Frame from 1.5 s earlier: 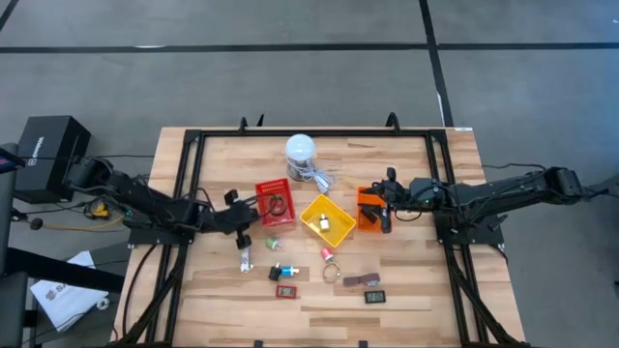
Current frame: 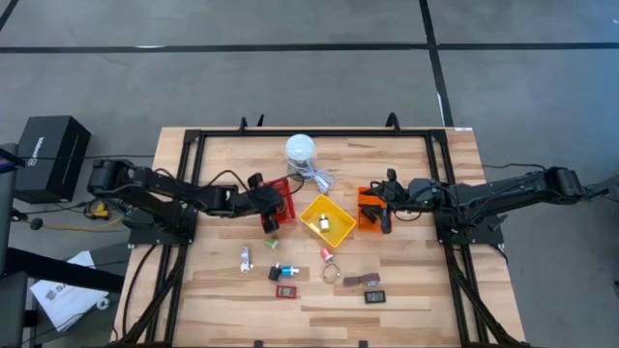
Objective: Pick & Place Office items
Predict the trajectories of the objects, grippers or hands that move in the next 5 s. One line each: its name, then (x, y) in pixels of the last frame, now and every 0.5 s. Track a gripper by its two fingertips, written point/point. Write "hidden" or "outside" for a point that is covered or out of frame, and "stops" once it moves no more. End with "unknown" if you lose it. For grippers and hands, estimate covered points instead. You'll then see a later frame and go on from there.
robot's left gripper: (281, 197)/(283, 201) (280, 192)/(283, 198) (283, 197)/(285, 204) (288, 201)/(290, 207) (293, 231)/(293, 240) (304, 266)/(303, 277) (292, 266)/(293, 278) (291, 266)/(291, 277) (291, 269)/(290, 277) (322, 224)/(322, 233) (322, 206)/(322, 214)

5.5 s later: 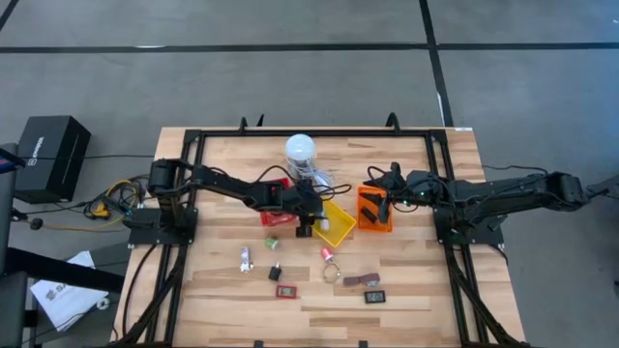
robot's right gripper: (359, 193)/(363, 183) (359, 193)/(363, 183) (359, 198)/(361, 188) (368, 251)/(365, 239) (361, 294)/(358, 280) (373, 307)/(371, 290) (375, 304)/(375, 288) (373, 307)/(372, 292) stops

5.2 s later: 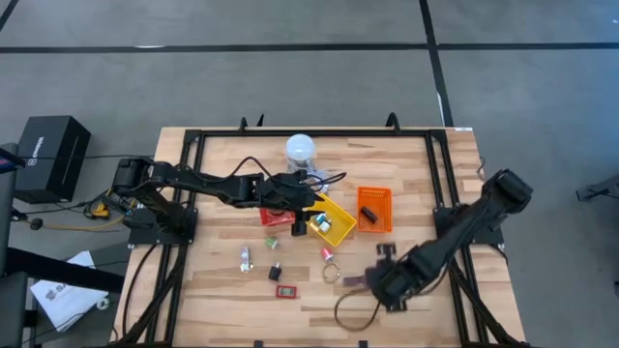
robot's left gripper: (324, 201)/(324, 211) (324, 201)/(324, 211) (324, 201)/(324, 211) (324, 202)/(324, 212) (309, 218)/(308, 229) (270, 231)/(275, 238) (244, 247)/(251, 252) (241, 250)/(248, 254) (236, 262)/(244, 266) (234, 268)/(242, 270) (236, 268)/(245, 270)
robot's right gripper: (379, 286)/(377, 276) (374, 223)/(375, 214) (369, 207)/(372, 198) (365, 214)/(369, 203) (364, 208)/(368, 197) (348, 222)/(350, 210) (344, 222)/(345, 210) (341, 205)/(343, 193) stops

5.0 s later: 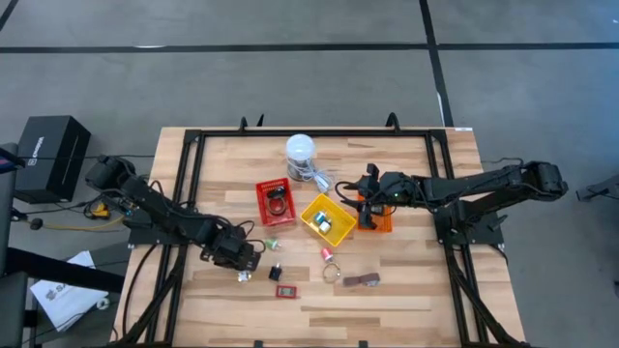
silver wristwatch: (244, 271) (243, 271) (242, 271) (242, 272) (243, 270) hidden (253, 211) (270, 200) hidden (280, 203) (280, 204)
robot's left gripper: (236, 268)/(245, 270) (240, 265)/(247, 266) (242, 265)/(247, 266) (241, 265)/(249, 267) (245, 262)/(249, 263) (248, 260)/(252, 262) (261, 219)/(264, 221) (273, 196)/(273, 196) (280, 198)/(282, 199) (279, 198)/(284, 203) (293, 225)/(295, 233)

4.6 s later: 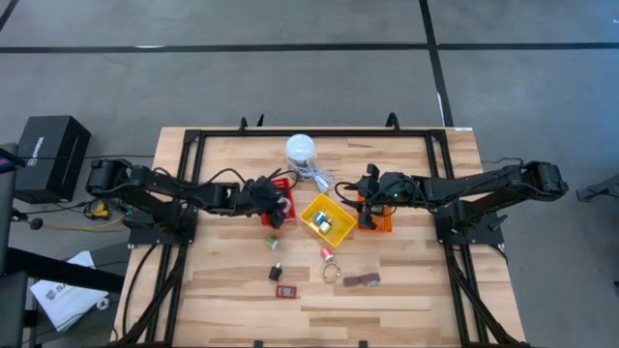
robot's left gripper: (280, 199)/(285, 204) (291, 234)/(293, 242) (296, 253)/(296, 264) (277, 256)/(281, 265) (269, 264)/(275, 272) (270, 267)/(279, 279) (270, 268)/(277, 278) (277, 266)/(282, 273) (315, 234)/(318, 242) (321, 210)/(322, 220) (321, 211)/(322, 224)

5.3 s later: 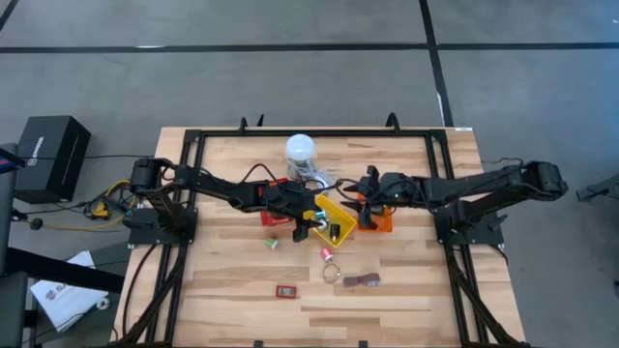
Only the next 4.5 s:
red digital clock: (286, 291) (286, 291) (286, 291) (286, 291) (286, 291) (291, 283) (297, 273) (302, 265) (306, 259) (310, 253)
robot's left gripper: (321, 211)/(322, 224) (322, 223)/(322, 235) (302, 273)/(298, 288) (284, 277)/(281, 295) (286, 283)/(283, 301) (286, 286)/(283, 300) (291, 278)/(290, 289) (305, 249)/(305, 258) stops
robot's right gripper: (340, 201)/(343, 190) (342, 230)/(342, 217) (344, 240)/(343, 227) (341, 239)/(340, 226) (341, 239)/(340, 226) (342, 239)/(340, 226) (345, 250)/(341, 236) (335, 269)/(332, 259) (314, 262)/(311, 253) (313, 265)/(308, 253)

